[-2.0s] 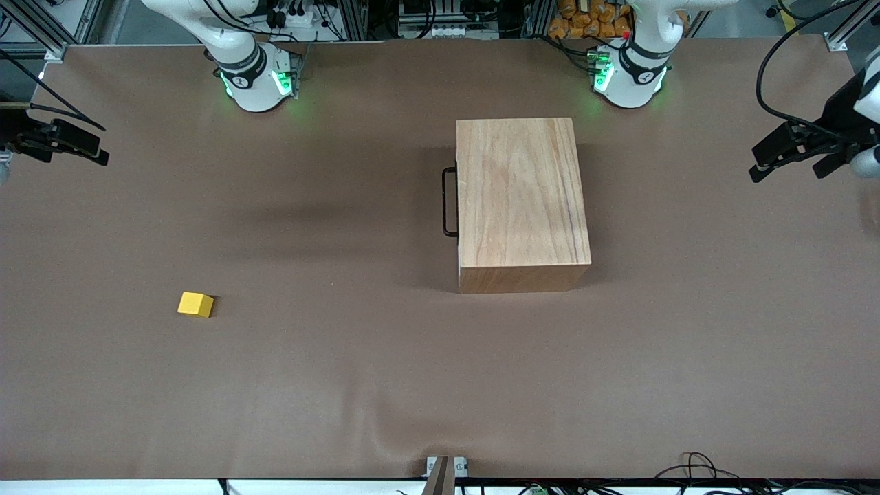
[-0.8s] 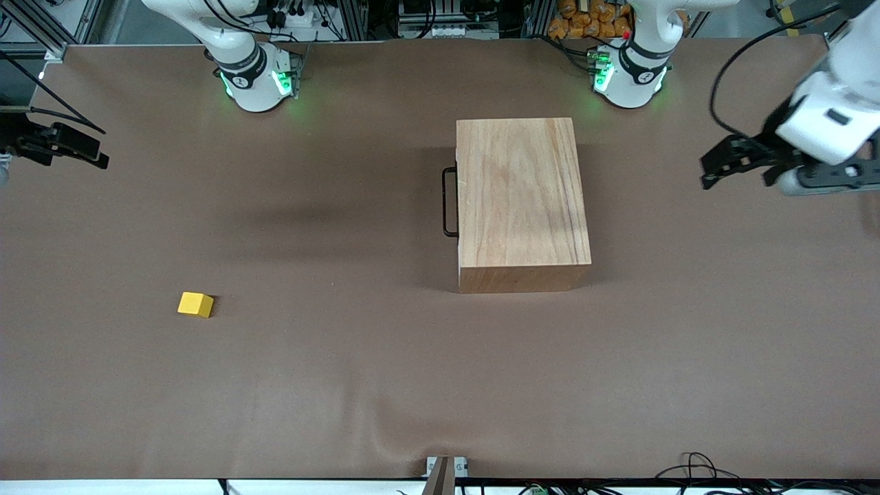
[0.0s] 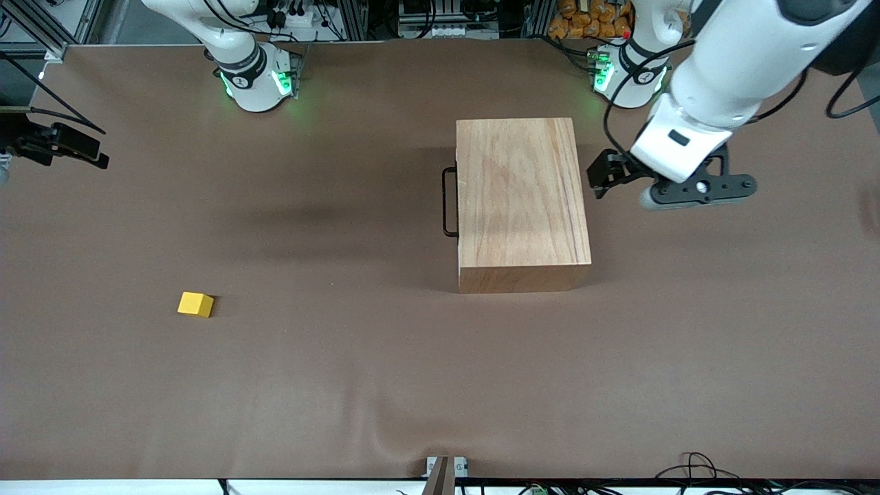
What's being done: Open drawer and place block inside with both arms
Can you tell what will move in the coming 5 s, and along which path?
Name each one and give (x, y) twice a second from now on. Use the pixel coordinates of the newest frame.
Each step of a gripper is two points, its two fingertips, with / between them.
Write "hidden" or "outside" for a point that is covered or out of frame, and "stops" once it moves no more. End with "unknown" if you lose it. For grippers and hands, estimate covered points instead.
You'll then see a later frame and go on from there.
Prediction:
robot's left gripper: (598, 194)/(653, 189) (514, 197)/(564, 182) (429, 189)/(475, 175) (393, 200)/(434, 184) (395, 204)/(434, 194) (416, 200)/(452, 195) (417, 202)/(452, 197) (415, 203)/(450, 199) (411, 204)/(447, 200) (407, 207)/(442, 204) (396, 209)/(432, 208)
robot's right gripper: (53, 161)/(105, 163) (54, 161)/(106, 163) (49, 159)/(100, 163) (43, 154)/(94, 160) (58, 158)/(108, 163) (61, 163)/(110, 168) (73, 174)/(122, 177) (76, 180)/(124, 183) (72, 178)/(121, 182) (71, 178)/(119, 182) (63, 191)/(112, 195)

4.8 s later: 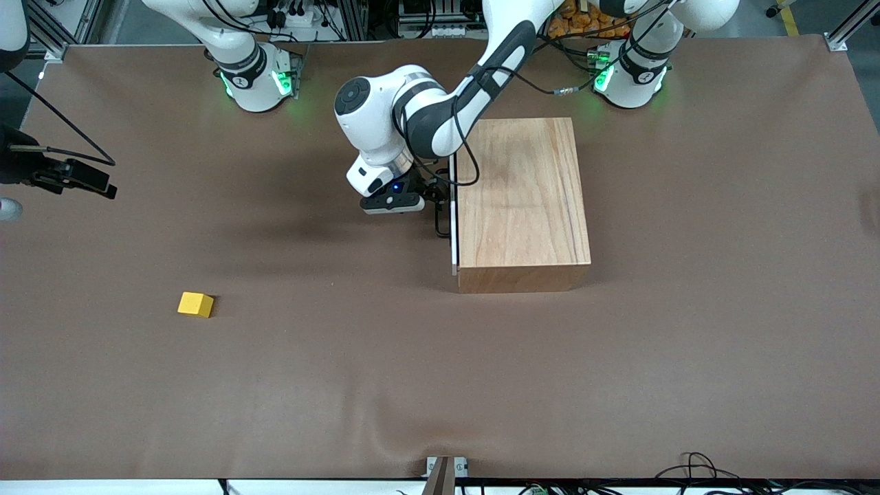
wooden drawer with black handle: (505, 203) (492, 203) (479, 203) (473, 203) (465, 203) (457, 203) (442, 203) stops
robot's left gripper: (402, 209)/(438, 206) (386, 209)/(423, 209) (372, 211)/(409, 212) (367, 212)/(405, 214) (358, 210)/(396, 214) (351, 205)/(389, 212) (341, 202)/(379, 211) (332, 191)/(371, 201) (446, 198)/(495, 190) (621, 201)/(681, 188) (730, 189)/(787, 175)
robot's right gripper: (64, 189)/(113, 193) (64, 191)/(113, 196) (63, 191)/(112, 195) (59, 192)/(109, 195) (57, 192)/(106, 194) (56, 192)/(105, 195) (53, 193)/(103, 194) (51, 193)/(100, 195) (49, 196)/(98, 198) (51, 239)/(100, 241) (65, 285)/(111, 288)

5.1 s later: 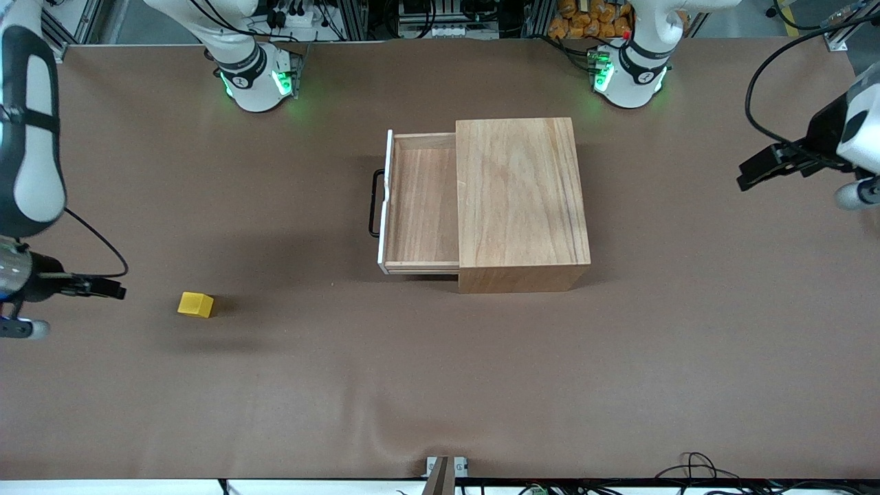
yellow block: (195, 305) (195, 305) (195, 305) (193, 306) (187, 306) (202, 290) (257, 257) (324, 227) (380, 215) (407, 221) (417, 224)
robot's left gripper: (741, 186)/(797, 172) (765, 161)/(824, 152) (750, 158)/(810, 154) (741, 159)/(801, 156) (739, 164)/(798, 161) (741, 164)/(800, 161) (742, 164)/(801, 160) (740, 162)/(798, 158) (739, 159)/(797, 155) stops
robot's right gripper: (75, 291)/(120, 294) (141, 302)/(180, 303) (165, 307)/(201, 308) (175, 301)/(206, 303) (176, 308)/(196, 309) (189, 288)/(211, 293) (237, 251)/(257, 262) (334, 209)/(353, 226) (376, 204)/(390, 225) (413, 212)/(419, 235) (415, 217)/(415, 239)

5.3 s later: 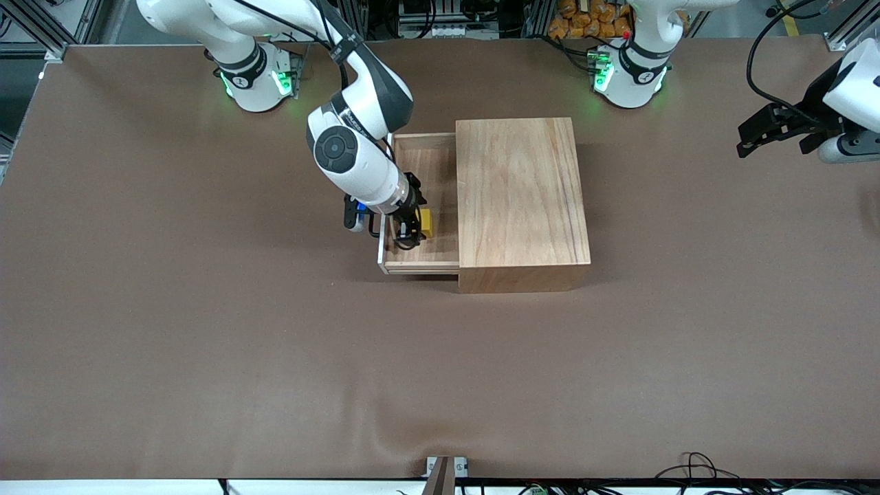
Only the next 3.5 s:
robot's right gripper: (423, 205)/(422, 235) (384, 193)/(390, 235) (274, 200)/(298, 236) (155, 193)/(190, 214) (86, 175)/(136, 175) (53, 158)/(105, 157) stops

